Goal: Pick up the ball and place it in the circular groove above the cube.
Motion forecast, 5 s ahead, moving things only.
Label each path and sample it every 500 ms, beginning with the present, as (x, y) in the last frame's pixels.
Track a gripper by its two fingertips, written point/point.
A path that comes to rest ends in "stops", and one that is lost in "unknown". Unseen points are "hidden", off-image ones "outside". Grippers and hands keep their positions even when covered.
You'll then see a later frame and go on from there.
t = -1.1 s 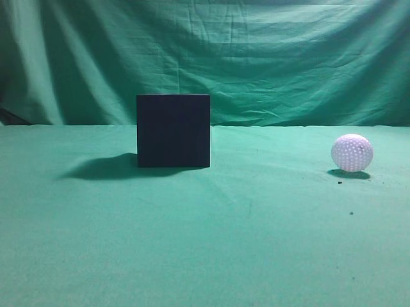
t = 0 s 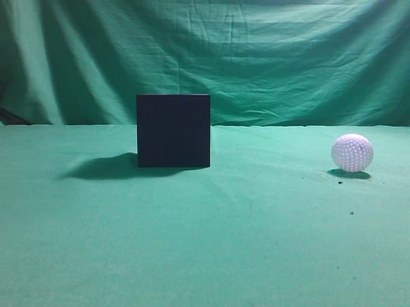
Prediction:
white golf ball: (352, 153) (352, 153) (352, 153) (353, 153) (353, 153) (354, 153) (315, 93) (188, 30) (176, 77) (176, 94) (176, 95)
robot's right gripper: outside outside outside (401, 41)/(404, 41) (333, 131)/(376, 126) (335, 161)/(366, 156) (303, 106)/(324, 105) (170, 28)/(192, 32) (161, 82)/(183, 83) (147, 63)/(184, 67) outside

